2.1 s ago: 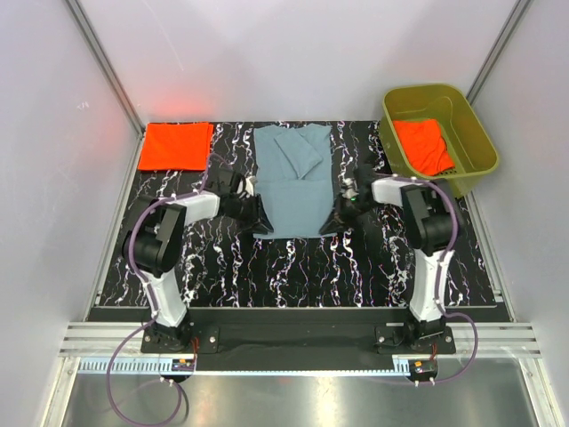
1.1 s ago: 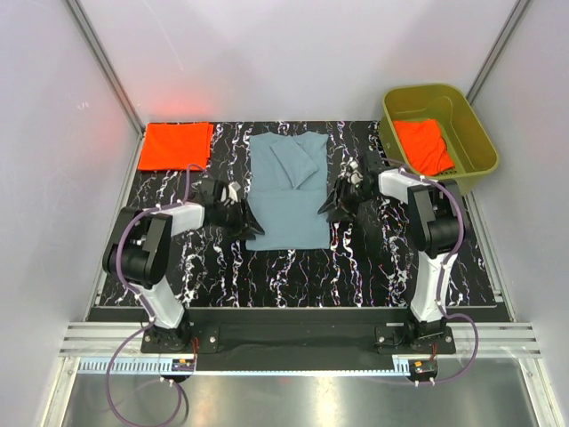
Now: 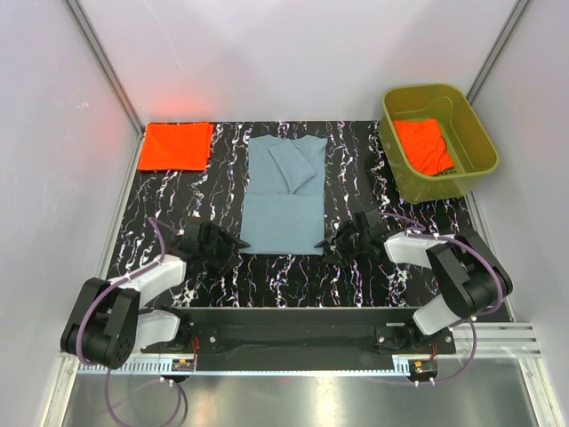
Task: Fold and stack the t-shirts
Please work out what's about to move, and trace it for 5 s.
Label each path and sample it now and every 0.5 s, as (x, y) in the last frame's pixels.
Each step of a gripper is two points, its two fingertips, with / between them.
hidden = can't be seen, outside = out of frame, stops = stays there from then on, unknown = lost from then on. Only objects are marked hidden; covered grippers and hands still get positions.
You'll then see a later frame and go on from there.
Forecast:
grey-blue t-shirt: (284, 196) (284, 196) (285, 200) (288, 221) (291, 243) (289, 253) (292, 231) (295, 212) (297, 206) stops
robot's left gripper: (240, 260)/(248, 245) (239, 254)/(244, 242) (242, 245)/(242, 245) (241, 250)/(241, 250) (237, 289)/(237, 289) (230, 296)/(230, 296) (247, 203)/(247, 203) (266, 168)/(266, 168) (260, 164)/(272, 158) (260, 156)/(277, 152) (284, 176)/(288, 176)
robot's right gripper: (317, 246)/(324, 259) (316, 245)/(321, 256) (317, 250)/(318, 251) (325, 261)/(325, 261) (327, 305)/(327, 305) (327, 311)/(327, 311) (330, 229)/(330, 229) (340, 202)/(340, 202) (352, 171)/(369, 181) (337, 177)/(355, 183) (341, 191)/(341, 191)

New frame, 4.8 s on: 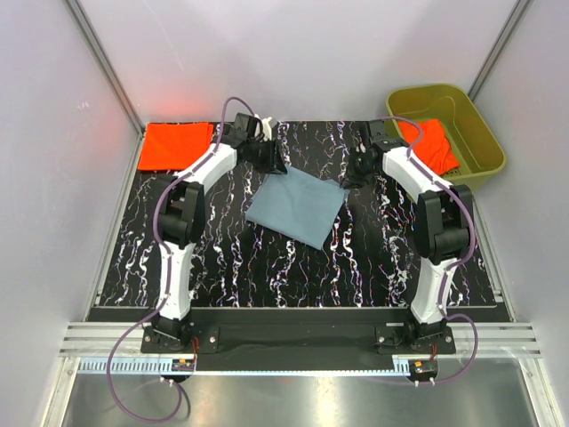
grey-blue t-shirt: (297, 206) (299, 202) (294, 192) (294, 192) (295, 193) (299, 199) stops
robot's left gripper: (282, 172)/(286, 171) (282, 172)/(286, 171) (263, 163)/(270, 157) (238, 159)/(255, 153) (248, 191)/(262, 186) (260, 211)/(274, 207) (208, 193)/(225, 183) (193, 218)/(205, 204) (211, 221)/(223, 203) (250, 206)/(262, 187) (265, 198)/(276, 178)
robot's right gripper: (342, 187)/(343, 187) (338, 193)/(340, 194) (341, 172)/(356, 175) (330, 176)/(350, 180) (318, 191)/(331, 195) (325, 218)/(342, 223) (295, 253)/(309, 228) (285, 248)/(283, 225) (272, 233)/(271, 228) (274, 218)/(274, 218) (275, 204)/(275, 204)

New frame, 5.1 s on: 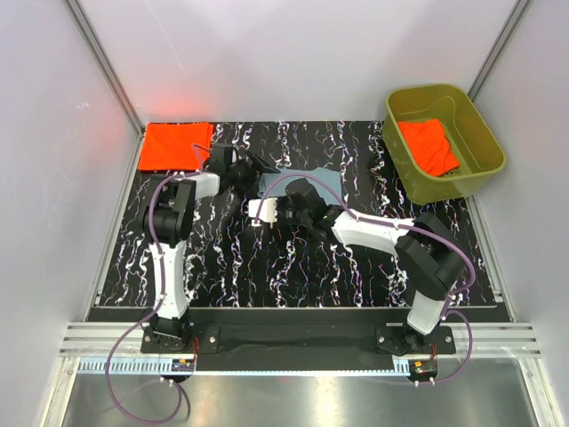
grey-blue t-shirt: (300, 201) (295, 201) (239, 179) (206, 155) (197, 150) (193, 146) (191, 144) (188, 141) (183, 137) (180, 137) (172, 145)
robot's left gripper: (270, 190)/(279, 172) (272, 179)/(272, 179) (231, 156)/(231, 156) (198, 122)/(199, 122) (186, 112)/(187, 112) (181, 106)/(181, 107) (176, 107)/(177, 107) (174, 104)/(174, 104) (165, 98)/(166, 98) (162, 107)/(163, 107) (137, 116)/(164, 112)
robot's right gripper: (275, 204)/(275, 204) (281, 203)/(292, 182) (318, 214)/(337, 194) (324, 226)/(343, 207) (321, 230)/(339, 212) (319, 228)/(338, 210) (319, 228)/(337, 210) (317, 228)/(335, 209) (316, 230)/(334, 211) (311, 229)/(329, 211) (301, 227)/(320, 210)

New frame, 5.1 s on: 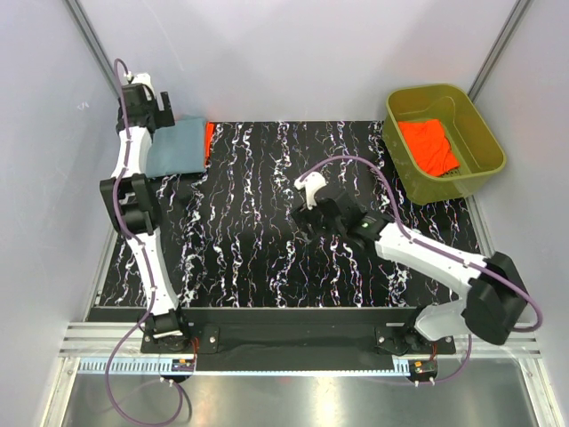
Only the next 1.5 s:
robot's left gripper: (141, 122)/(168, 118) (219, 174)/(245, 172) (249, 256)/(253, 255) (238, 248)/(222, 261)
robot's right gripper: (301, 227)/(321, 213) (328, 238)/(353, 240) (351, 243)/(353, 259) (342, 251)/(343, 272)

